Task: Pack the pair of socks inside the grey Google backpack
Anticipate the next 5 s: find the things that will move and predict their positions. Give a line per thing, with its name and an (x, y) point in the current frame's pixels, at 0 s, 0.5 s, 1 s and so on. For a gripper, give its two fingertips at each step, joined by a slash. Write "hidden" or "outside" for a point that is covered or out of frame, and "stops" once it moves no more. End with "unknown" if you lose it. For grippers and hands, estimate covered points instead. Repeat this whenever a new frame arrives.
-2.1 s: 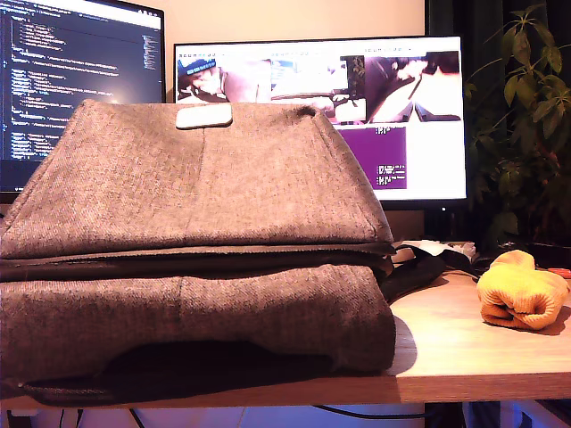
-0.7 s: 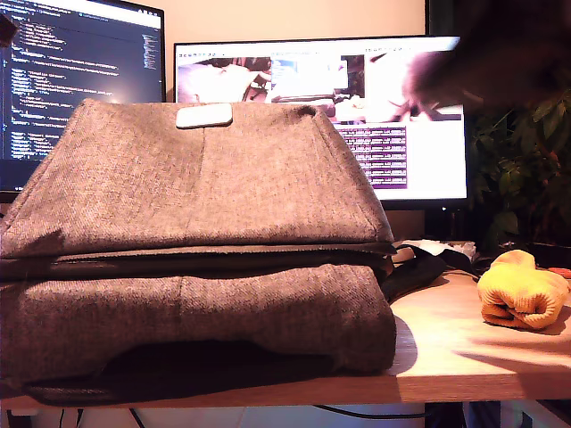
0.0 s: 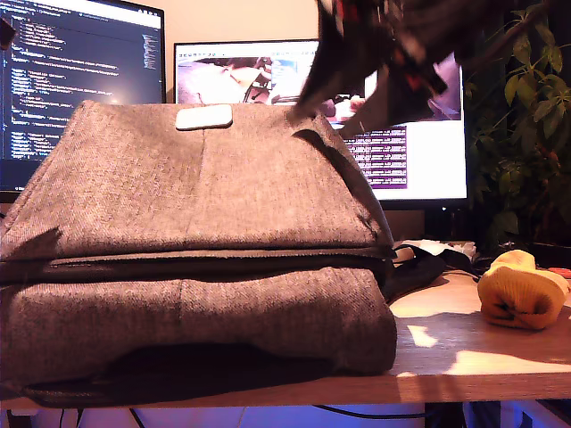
grey backpack: (192, 253) (183, 243) (174, 223) (171, 212) (170, 211) (170, 208) (179, 208) (184, 208) (185, 208) (186, 208) (191, 202)
yellow pair of socks: (522, 292) (522, 292) (522, 292) (522, 292) (522, 292) (522, 292) (522, 292) (522, 292) (521, 292) (514, 292) (501, 264)
left gripper: outside outside outside outside (202, 121)/(187, 86) (199, 102)/(188, 86) (198, 91)/(191, 80) (199, 91)/(192, 80) (200, 90)/(193, 79) stops
right gripper: (292, 121)/(341, 136) (297, 108)/(323, 117) (286, 54)/(301, 59) (276, 27)/(289, 30) (276, 26)/(289, 29) (276, 23)/(304, 26) outside outside (496, 191)/(564, 187) (488, 254)/(550, 252) (476, 261)/(528, 258)

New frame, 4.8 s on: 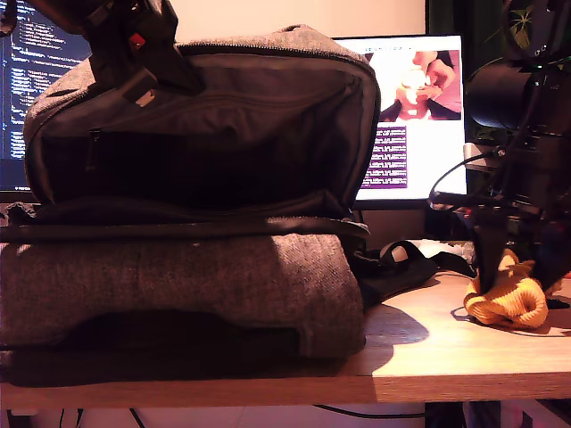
grey backpack: (186, 209) (197, 192) (207, 166) (205, 160) (204, 162) (205, 162) (209, 166) (210, 168) (208, 167) (208, 176) (221, 210)
yellow pair of socks: (510, 292) (488, 222) (467, 148) (424, 119) (321, 85) (244, 72) (216, 87) (208, 105) (209, 116) hidden hidden
right gripper: (483, 292)/(541, 291) (466, 213)/(508, 209) (448, 131)/(475, 126) (419, 108)/(440, 107) (342, 97)/(357, 105) (281, 93)/(291, 107) (264, 107)/(274, 121) (257, 114)/(270, 124) (252, 127)/(267, 133) (249, 148)/(262, 152) outside

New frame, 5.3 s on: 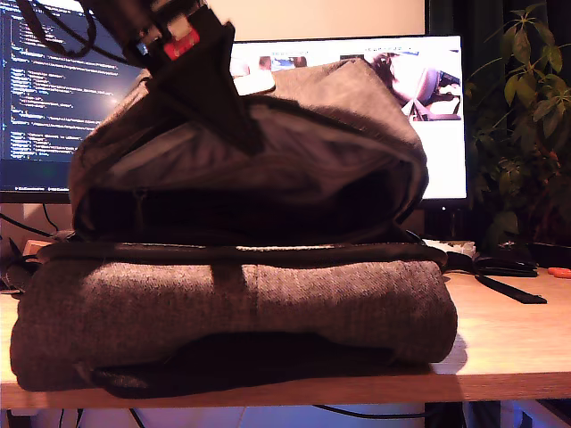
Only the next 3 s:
grey backpack: (237, 239) (237, 241) (236, 250) stops
left gripper: (262, 154)/(255, 140) (223, 125)/(243, 109) (202, 35)/(219, 18) (125, 26)/(129, 21) (73, 39)/(80, 32) outside outside
right gripper: outside outside outside (431, 18)/(443, 19) (493, 21)/(501, 25) outside outside

